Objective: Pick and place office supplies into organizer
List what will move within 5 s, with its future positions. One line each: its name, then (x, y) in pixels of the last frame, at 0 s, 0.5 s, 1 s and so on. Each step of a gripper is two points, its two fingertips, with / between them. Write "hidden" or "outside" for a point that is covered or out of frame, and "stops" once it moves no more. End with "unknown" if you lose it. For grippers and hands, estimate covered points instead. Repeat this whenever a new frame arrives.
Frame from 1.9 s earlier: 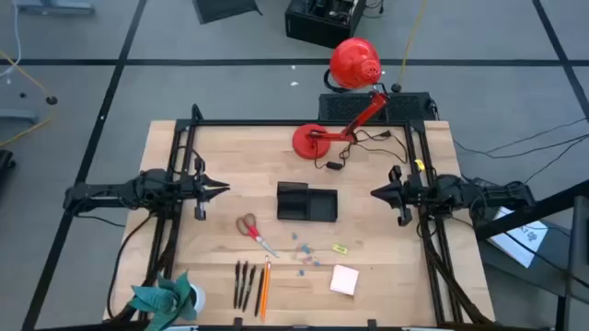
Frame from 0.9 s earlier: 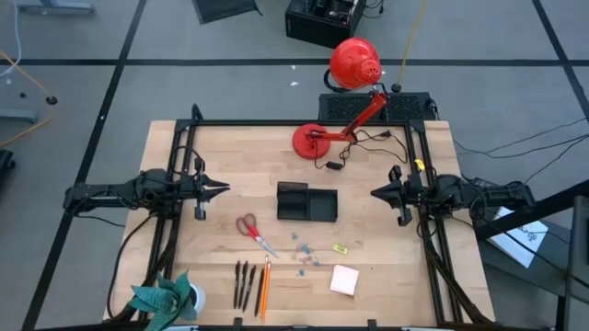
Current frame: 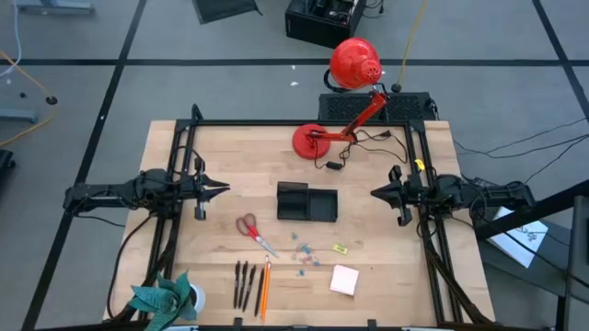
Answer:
robot's right gripper: (370, 195)/(370, 195) (370, 195)/(370, 195) (370, 195)/(370, 195) (370, 195)/(370, 195) (370, 195)/(370, 195) (373, 192)/(373, 192) (374, 192)/(374, 191) (366, 221)/(365, 218) (350, 270)/(348, 265) (335, 310)/(334, 301) (326, 309)/(327, 301)

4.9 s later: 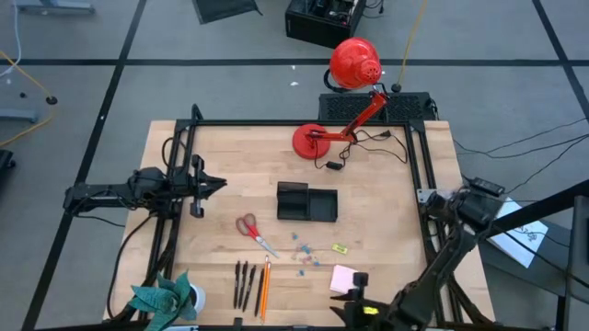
pink sticky note pad: (344, 279) (344, 279) (344, 279) (344, 279) (344, 279) (343, 278) (342, 277) (346, 268) (335, 257) (324, 242) (319, 223)
robot's right gripper: (330, 306)/(330, 298) (350, 293)/(351, 289) (349, 297)/(350, 295) (345, 300)/(349, 286) (349, 294)/(353, 278) (346, 285)/(349, 272) (349, 284)/(350, 281) (349, 277)/(349, 277) (339, 265)/(339, 265) (332, 251)/(332, 251) (325, 228)/(325, 228)

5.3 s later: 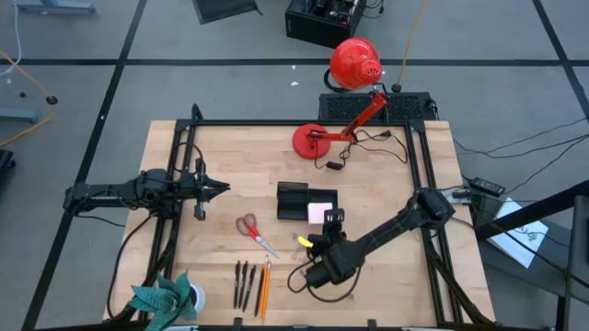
robot's left gripper: (230, 185)/(230, 188) (230, 186)/(230, 188) (230, 186)/(230, 188) (230, 186)/(230, 188) (230, 186)/(230, 188) (230, 186)/(230, 189) (230, 185)/(230, 188) (229, 183)/(229, 186) (229, 180)/(229, 183) (232, 182)/(232, 184) (245, 190)/(246, 193)
robot's right gripper: (328, 219)/(328, 219) (324, 216)/(324, 216) (326, 213)/(326, 213) (327, 217)/(327, 215) (325, 218)/(325, 211) (323, 241)/(323, 240) (337, 238)/(337, 238) (344, 211)/(344, 211) (356, 207)/(356, 207) stops

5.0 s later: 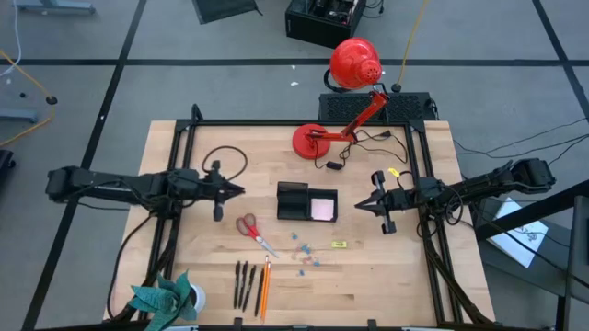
robot's left gripper: (245, 190)/(246, 193) (260, 210)/(259, 212) (271, 232)/(272, 238) (276, 263)/(279, 269) (273, 264)/(284, 274) (268, 265)/(277, 273) (261, 259)/(270, 266) (263, 254)/(272, 261) (263, 255)/(273, 260) (264, 259)/(274, 264) (261, 259)/(271, 265)
robot's right gripper: (356, 205)/(355, 205) (354, 200)/(354, 199) (354, 200)/(354, 199) (355, 187)/(355, 186) stops

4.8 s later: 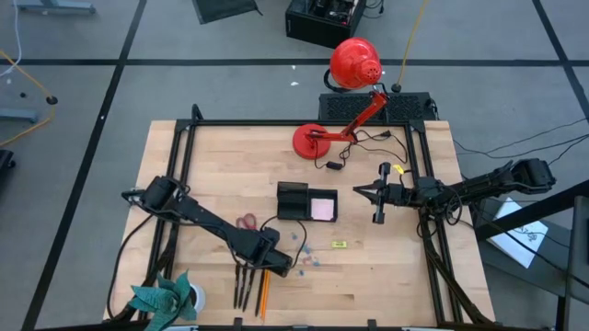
orange pencil: (266, 292) (266, 292) (266, 292) (276, 290) (288, 287) (294, 288) stops
black pen: (260, 291) (260, 291) (260, 291) (253, 289) (246, 287) stops
robot's left gripper: (262, 259)/(272, 264) (261, 258)/(271, 264) (262, 258)/(271, 264) (264, 257)/(268, 259) (274, 256)/(275, 257) (287, 255)/(288, 257) (312, 246)/(312, 247) (338, 206)/(338, 207) (343, 180)/(343, 182) (345, 177)/(345, 179) (351, 183)/(351, 185)

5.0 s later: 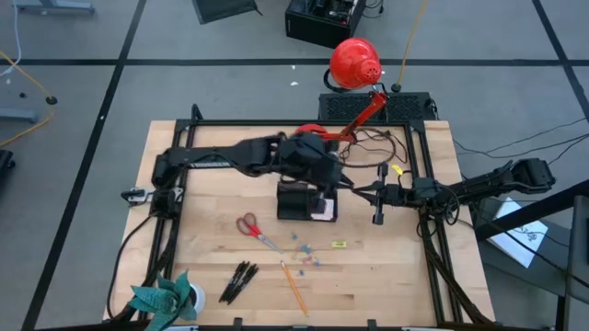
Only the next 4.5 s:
orange pencil: hidden hidden (305, 168) (300, 177) (295, 187) (292, 191) stops
robot's left gripper: (351, 183)/(351, 185) (327, 156)/(327, 158) (313, 159)/(313, 161) (305, 170)/(306, 172) (301, 182)/(301, 184) (301, 181)/(301, 183) (301, 179)/(301, 186) (310, 180)/(309, 191) (306, 242)/(305, 252) (285, 255)/(288, 264)

